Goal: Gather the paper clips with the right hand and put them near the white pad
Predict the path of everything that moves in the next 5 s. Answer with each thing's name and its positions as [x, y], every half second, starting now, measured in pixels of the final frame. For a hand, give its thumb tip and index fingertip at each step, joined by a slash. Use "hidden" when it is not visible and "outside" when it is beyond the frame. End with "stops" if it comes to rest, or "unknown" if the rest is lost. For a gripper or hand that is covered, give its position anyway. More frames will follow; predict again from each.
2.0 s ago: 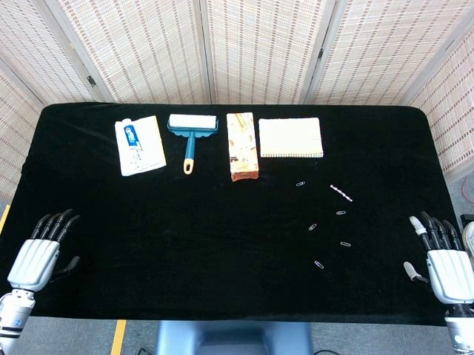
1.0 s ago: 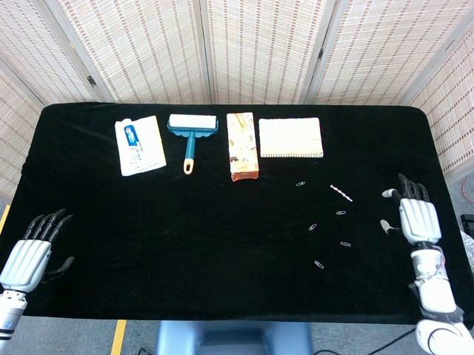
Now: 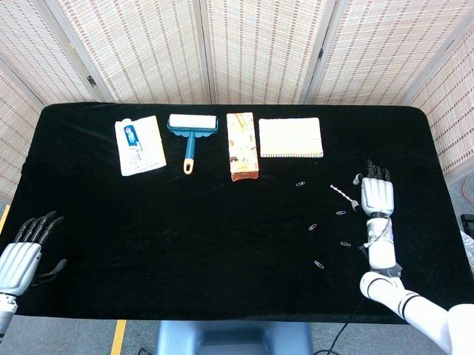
beaded magnetic rod: [341, 193] [341, 193] [342, 191] [343, 190] [343, 190] [343, 190] [343, 189] [342, 188] [341, 183] [340, 179] [332, 174]
right robot hand: [353, 201]/[354, 183] [347, 202]/[347, 185] [349, 197]/[350, 180] [348, 194]/[350, 177] [347, 195]/[348, 183] [347, 194]/[347, 186] [347, 193]/[347, 186] [346, 192]/[347, 186] [345, 188]/[347, 182] [345, 183]/[345, 177] [336, 177]/[336, 171]

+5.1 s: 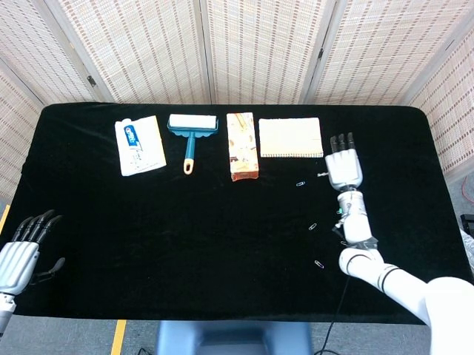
beaded magnetic rod: [330, 173] [315, 181] [313, 182] [324, 193] [337, 214] [327, 221] [321, 224] [323, 232] [326, 249] [325, 257] [323, 258]
silver paper clip: [300, 183] [300, 183] [301, 183] [313, 194] [326, 215] [317, 223] [310, 225] [312, 234] [316, 251] [317, 259] [315, 260]
silver paper clip: [313, 226] [313, 226] [313, 226] [313, 226] [313, 226] [312, 227] [311, 228] [313, 236] [317, 254] [318, 262] [316, 263]
left robot hand: [64, 258]/[62, 216] [60, 260]/[58, 217] [60, 260]/[57, 217] [61, 259]/[59, 217] [63, 259]/[61, 217] [61, 260]/[59, 217] [59, 261]/[56, 218] [60, 261]/[57, 219] [62, 262]/[59, 220] [60, 264]/[56, 221] [58, 264]/[54, 221]
right robot hand: [334, 176]/[334, 170] [316, 184]/[316, 178] [315, 184]/[315, 179] [328, 195]/[327, 190] [341, 216]/[339, 210] [331, 223]/[329, 217] [324, 225]/[322, 220] [326, 234]/[324, 229] [328, 251]/[325, 246] [327, 258]/[324, 253] [325, 259]/[323, 254]

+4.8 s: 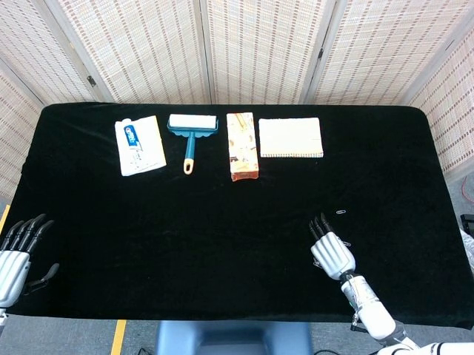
beaded magnetic rod: [323, 259] [324, 257] [342, 248] [355, 239] [359, 237] [358, 238] [354, 239] [353, 240] [353, 239] [355, 234] [354, 220]
silver paper clip: [315, 260] [315, 259] [332, 249] [345, 241] [350, 238] [352, 240] [349, 241] [347, 242] [348, 241] [349, 237] [345, 220]
silver paper clip: [316, 263] [316, 262] [334, 252] [346, 244] [351, 241] [353, 242] [350, 244] [349, 245] [350, 244] [350, 240] [345, 223]
silver paper clip: [318, 265] [318, 264] [336, 254] [348, 246] [353, 243] [354, 245] [352, 246] [350, 247] [351, 246] [351, 242] [346, 226]
silver paper clip: [345, 243] [345, 243] [345, 243] [345, 243] [345, 243] [345, 243] [345, 243] [345, 243] [346, 243] [345, 238] [340, 222]
right robot hand: [324, 260]/[322, 254] [326, 258]/[324, 253] [344, 249]/[342, 244] [357, 241]/[355, 236] [361, 238]/[359, 233] [360, 239]/[357, 234] [355, 240]/[353, 235] [354, 241]/[352, 236] [355, 240]/[353, 235] [356, 235]/[354, 230] [357, 221]/[354, 216]

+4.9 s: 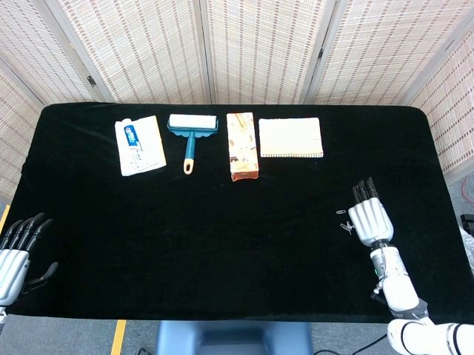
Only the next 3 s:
beaded magnetic rod: [358, 225] [341, 199] [318, 192] [304, 185] stops
silver paper clip: [348, 225] [330, 200] [307, 193] [293, 191] stops
silver paper clip: [349, 228] [330, 203] [307, 196] [295, 193] stops
silver paper clip: [350, 231] [331, 205] [307, 197] [296, 194] stops
silver paper clip: [344, 227] [327, 201] [304, 195] [293, 190] stops
left robot hand: [57, 263]/[53, 220] [55, 262]/[50, 219] [53, 261]/[47, 218] [53, 261]/[47, 218] [58, 264]/[54, 221] [63, 266]/[61, 223] [67, 268]/[67, 226]
right robot hand: [360, 226]/[358, 221] [343, 200]/[341, 195] [322, 195]/[321, 189] [323, 189]/[310, 158] [350, 214]/[343, 179] [377, 239]/[376, 199] [398, 259]/[403, 216]

